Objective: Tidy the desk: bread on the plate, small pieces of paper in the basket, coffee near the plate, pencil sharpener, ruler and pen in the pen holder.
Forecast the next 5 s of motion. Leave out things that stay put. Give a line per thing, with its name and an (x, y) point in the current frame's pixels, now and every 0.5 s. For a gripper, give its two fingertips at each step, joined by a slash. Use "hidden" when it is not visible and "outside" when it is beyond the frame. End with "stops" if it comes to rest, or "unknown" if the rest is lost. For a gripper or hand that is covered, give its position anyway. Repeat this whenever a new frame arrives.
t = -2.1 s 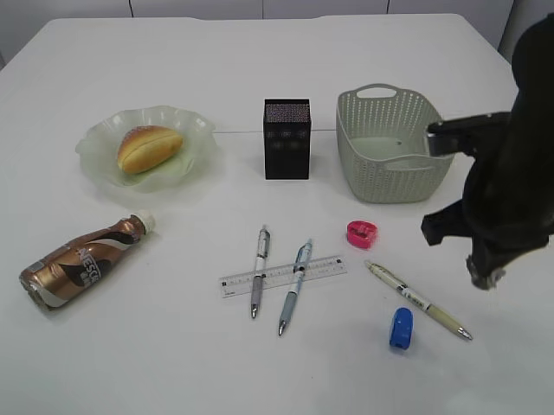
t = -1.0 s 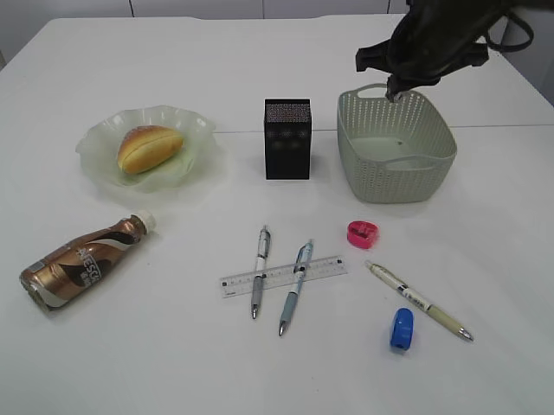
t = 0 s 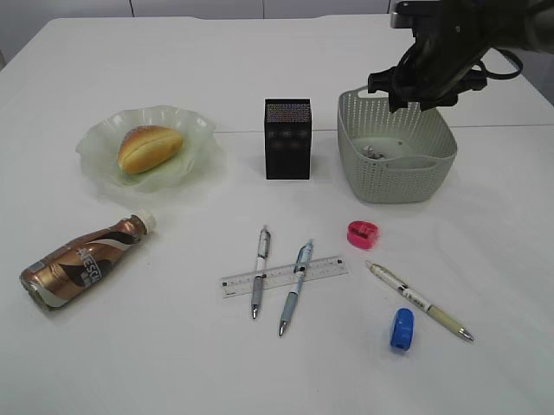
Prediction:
robot's left gripper: outside outside outside outside outside outside outside outside/(45, 191) (46, 152)/(90, 162) (56, 195)/(93, 215) (78, 211)/(113, 230)
robot's right gripper: (393, 105)/(422, 104) (412, 88)/(441, 78) (454, 88)/(487, 77) (431, 85)/(466, 82) (543, 94)/outside outside outside outside stops

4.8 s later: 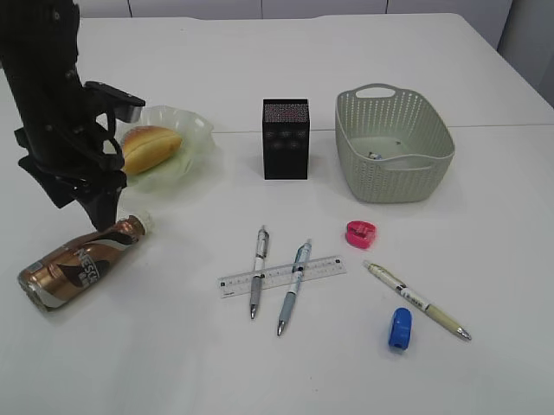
brown Nescafe coffee bottle: (84, 261) (84, 261) (81, 260) (79, 259) (80, 258) (82, 247) (66, 209) (24, 190) (20, 146) (66, 154) (91, 172)
robot's left gripper: (68, 204)/(103, 224) (78, 224)/(111, 244) (77, 240)/(109, 260) (74, 247)/(104, 265) (80, 250)/(99, 261) (88, 244)/(109, 251) (66, 202)/(90, 205) (12, 174)/(39, 177) outside/(20, 106) (62, 147)/(84, 144) (85, 167)/(106, 165)

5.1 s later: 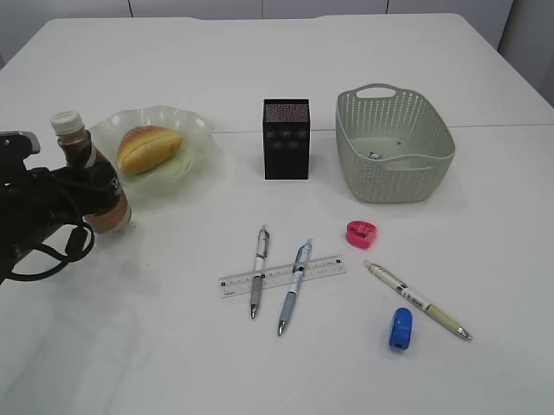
brown Nescafe coffee bottle: (94, 176) (98, 189) stops
robot's left gripper: (87, 170)/(108, 169) (91, 183)/(112, 182) (90, 183)/(120, 183) (89, 187)/(123, 187) (81, 169)/(121, 171) (71, 139)/(113, 145) (49, 103)/(95, 110) outside/(46, 122) outside outside outside
robot's right gripper: outside outside outside outside outside outside outside outside outside (545, 171)/outside (436, 201)/(479, 220)

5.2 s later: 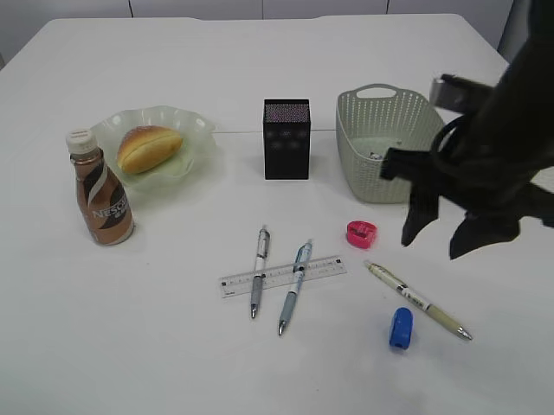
blue pencil sharpener: (401, 329) (401, 329) (401, 329) (401, 329) (401, 329) (401, 329) (400, 327) (404, 333) (382, 280) (342, 191) (321, 96)
robot's right gripper: (408, 236)/(451, 248) (387, 293)/(430, 304) (388, 319)/(430, 329) (380, 317)/(420, 326) (380, 318)/(419, 327) (380, 329)/(419, 338) (386, 335)/(411, 341) (390, 337)/(408, 340) (386, 325)/(403, 324) (327, 195)/(342, 193) (310, 102)/(324, 100)

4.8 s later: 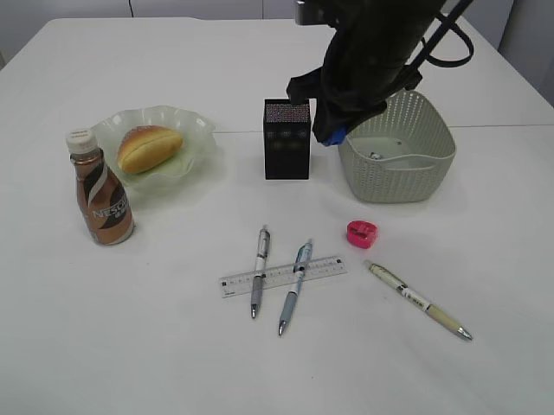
blue pencil sharpener: (334, 133) (307, 56) hidden hidden (281, 76) hidden hidden hidden hidden hidden hidden
robot's right gripper: (320, 134)/(334, 132) (298, 53)/(311, 51) (274, 58)/(286, 55) (275, 75)/(286, 73) (278, 84)/(289, 81) (274, 86)/(292, 81) (277, 101)/(298, 96) (309, 96)/(334, 94) (341, 159)/(381, 159) (352, 189)/(385, 177) (363, 216)/(387, 196)

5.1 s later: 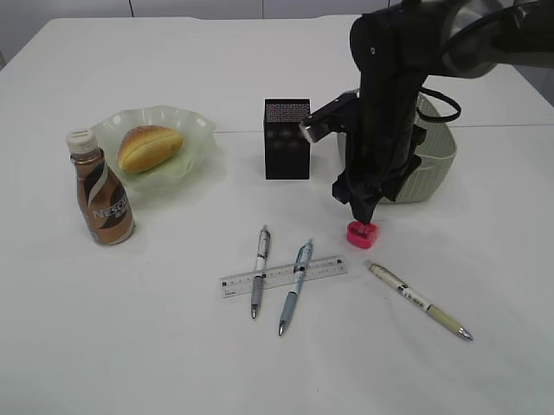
pink pencil sharpener: (362, 233) (362, 233) (362, 233) (362, 233) (363, 235) (362, 236) (361, 237) (361, 240) (365, 245) (357, 229) (344, 206)
robot's right gripper: (363, 217)/(387, 197) (357, 234)/(379, 213) (353, 234)/(373, 213) (351, 240)/(370, 219) (353, 246)/(372, 225) (352, 249)/(370, 227) (348, 251)/(367, 231) (351, 250)/(365, 235) (357, 256)/(370, 241) (348, 240)/(362, 227) (332, 214)/(350, 205)

